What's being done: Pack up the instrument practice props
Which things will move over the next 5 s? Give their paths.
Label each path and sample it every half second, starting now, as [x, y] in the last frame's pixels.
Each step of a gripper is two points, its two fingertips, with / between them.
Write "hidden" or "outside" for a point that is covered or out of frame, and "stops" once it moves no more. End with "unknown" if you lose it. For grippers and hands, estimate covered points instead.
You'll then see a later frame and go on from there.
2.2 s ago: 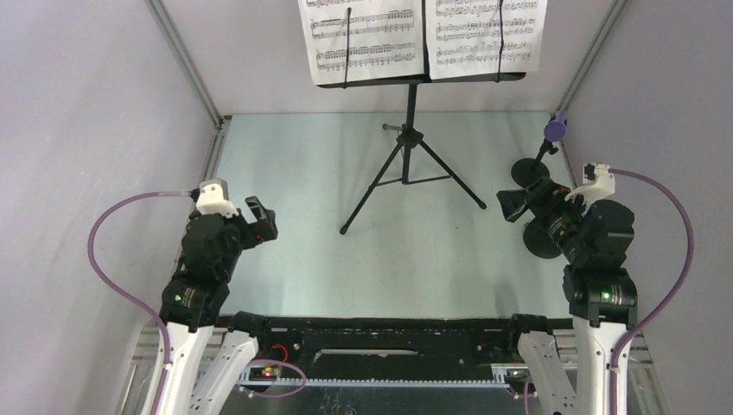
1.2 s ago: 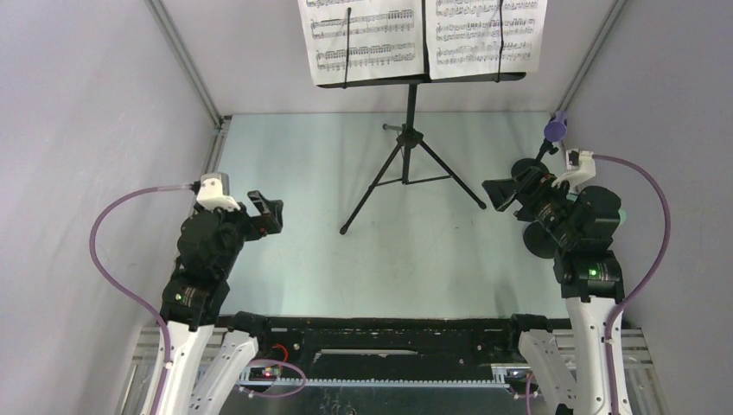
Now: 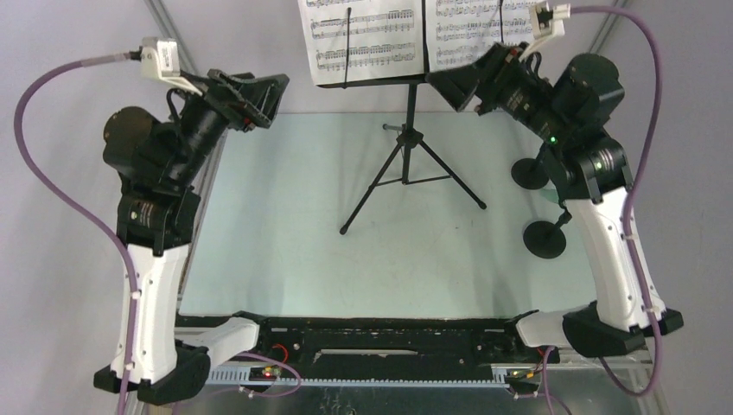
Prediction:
sheet music page: [363, 40] [363, 40] [363, 40] [363, 40] [363, 40] [366, 40] [369, 40] [392, 42] [436, 58] [422, 119] [349, 189]
robot's left gripper: [254, 73]/[285, 75] [296, 52]/[322, 55] [333, 47]/[353, 44] [334, 47]/[355, 44] [344, 51]/[364, 48] [353, 45]/[371, 43] [362, 47]/[366, 47] [360, 46]/[360, 46] [351, 47]/[359, 47] [285, 70]/[317, 75] [193, 181]/[231, 173]
robot's right gripper: [430, 74]/[452, 71] [419, 35]/[440, 37] [418, 25]/[437, 27] [410, 14]/[426, 16] [404, 24]/[412, 24] [401, 24]/[405, 23] [400, 22]/[401, 22] [399, 27]/[399, 27] [473, 42]/[473, 42] [455, 151]/[455, 151] [373, 227]/[373, 227]

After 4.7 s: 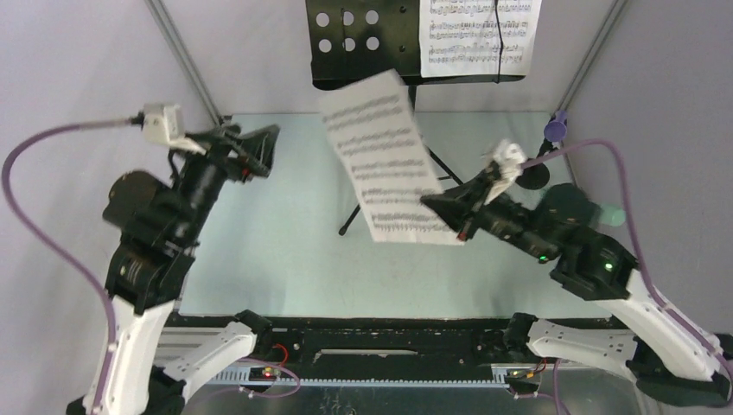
sheet music page: [387, 162] [314, 214] [263, 197] [248, 189] [259, 193] stops
robot's left gripper: [242, 122]/[277, 123] [156, 214]/[194, 198] [140, 228]/[179, 207] [146, 228]/[186, 208] [146, 229]/[187, 210] [147, 230]/[188, 211] [204, 193]/[242, 188] [252, 107]/[291, 109] [325, 68]/[360, 73] [388, 52]/[417, 56] [406, 51]/[437, 50]
robot's right gripper: [419, 197]/[419, 197] [339, 229]/[339, 229] [267, 204]/[267, 204] [275, 191]/[275, 191] [268, 197]/[280, 198] [291, 189]/[316, 183] [318, 206]/[343, 187] [395, 125]/[424, 111] [486, 57]/[514, 56] [510, 40]/[525, 46] [509, 38]/[522, 43]

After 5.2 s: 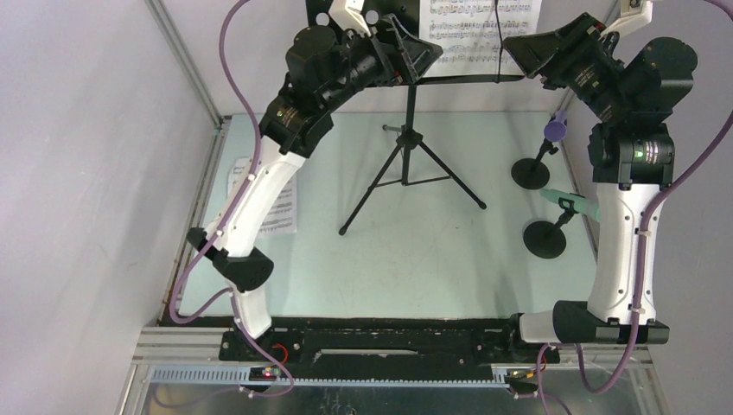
sheet music page: [480, 38] [480, 38] [480, 38] [481, 38] [482, 38] [482, 38] [480, 37] [440, 34] [366, 33] [236, 61] [241, 99]
robot's left gripper: [409, 50]/[439, 48] [418, 52]/[447, 47] [428, 43]/[453, 37] [440, 39]/[448, 37] [444, 35]/[444, 35] [443, 35]/[443, 35] [443, 35]/[443, 35] [423, 23]/[423, 23] [340, 28]/[340, 28] [229, 97]/[229, 97] [252, 131]/[252, 131]
robot's right gripper: [508, 39]/[522, 44] [506, 40]/[518, 45] [504, 42]/[516, 45] [505, 41]/[516, 45] [501, 25]/[510, 31] [490, 24]/[494, 27] [487, 27]/[487, 27] [501, 31]/[501, 31] [503, 31]/[503, 31] [508, 39]/[528, 45] [526, 133]/[548, 133]

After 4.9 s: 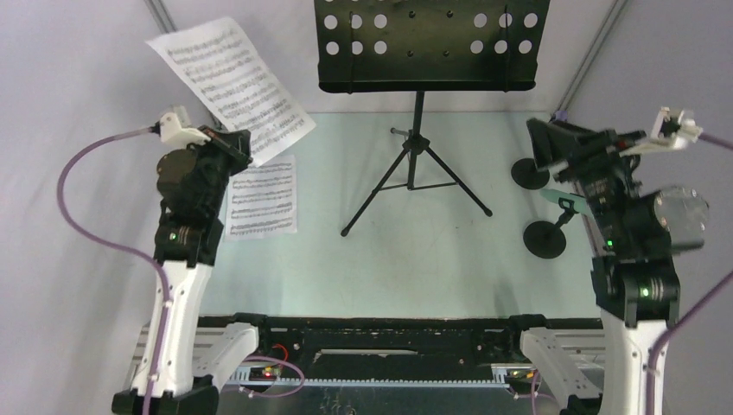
sheet music page: [233, 89] [273, 138] [279, 185] stops
robot's left gripper: [247, 131]/[247, 131] [265, 151]/[265, 151] [263, 180]/[263, 180] [234, 187]/[256, 182] [219, 172]/[248, 162] [319, 172]/[343, 170] [377, 139]/[404, 146] [399, 121]/[423, 127] [409, 123]/[426, 127] [419, 128]/[423, 129] [416, 145]/[419, 147]
robot's right gripper: [529, 116]/[551, 117] [501, 175]/[521, 175] [494, 184]/[514, 184] [493, 186]/[512, 186] [489, 195]/[508, 197] [489, 202]/[510, 204] [495, 212]/[518, 213] [497, 213]/[520, 214] [497, 213]/[520, 214] [497, 213]/[521, 214] [491, 217]/[511, 218]

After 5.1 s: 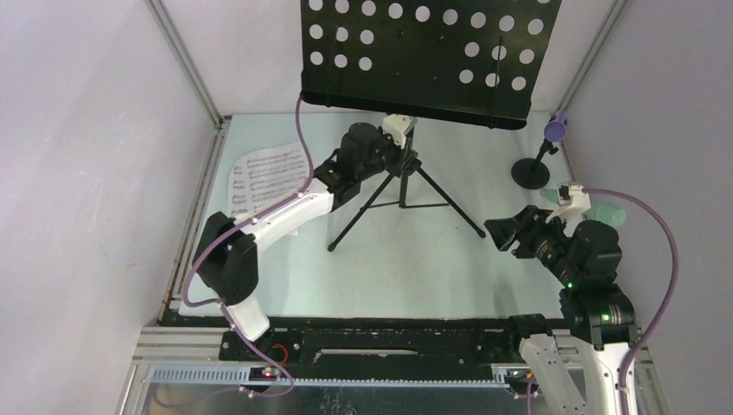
black tripod music stand: [418, 103] [413, 109] [406, 109] [394, 109] [385, 108] stops
robot's left gripper: [414, 151]/[416, 153] [409, 159]/[412, 161] [404, 159]/[406, 161] [396, 162]/[398, 164] [390, 160]/[392, 161] [385, 158]/[395, 165] [382, 152]/[391, 167] [395, 156]/[399, 166] [394, 157]/[395, 162] [394, 160]/[395, 165] [393, 154]/[395, 157]
robot's right gripper: [485, 221]/[504, 222] [446, 219]/[460, 220] [425, 211]/[436, 214] [417, 210]/[426, 214] [430, 173]/[439, 178] [425, 172]/[435, 176] [427, 181]/[437, 184] [432, 185]/[444, 187] [434, 190]/[446, 192] stops

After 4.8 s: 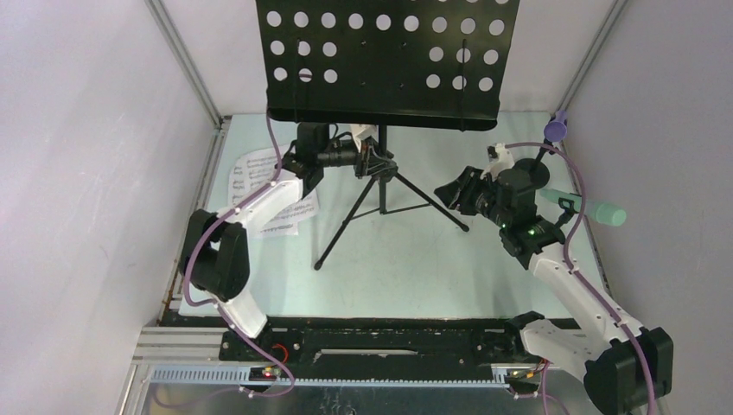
black tripod music stand: [385, 107] [377, 102] [359, 104] [362, 108] [364, 108] [370, 106] [377, 105] [380, 105] [378, 104] [369, 108] [363, 111]
robot's left gripper: [394, 159]/[396, 163] [386, 148]/[389, 151] [373, 149]/[377, 151] [377, 153]/[381, 156] [379, 154]/[383, 156] [386, 151]/[390, 153] [391, 148]/[396, 151] [391, 148]/[401, 157] [392, 147]/[395, 150] [386, 150]/[388, 151] [383, 155]/[384, 156]
robot's right gripper: [435, 191]/[447, 192] [418, 207]/[429, 207] [403, 215]/[414, 215] [387, 204]/[396, 207] [392, 203]/[400, 207] [401, 185]/[410, 190] [408, 182]/[416, 186] [416, 171]/[426, 175] [416, 180]/[427, 183] [409, 186]/[419, 190] [390, 176]/[398, 188]

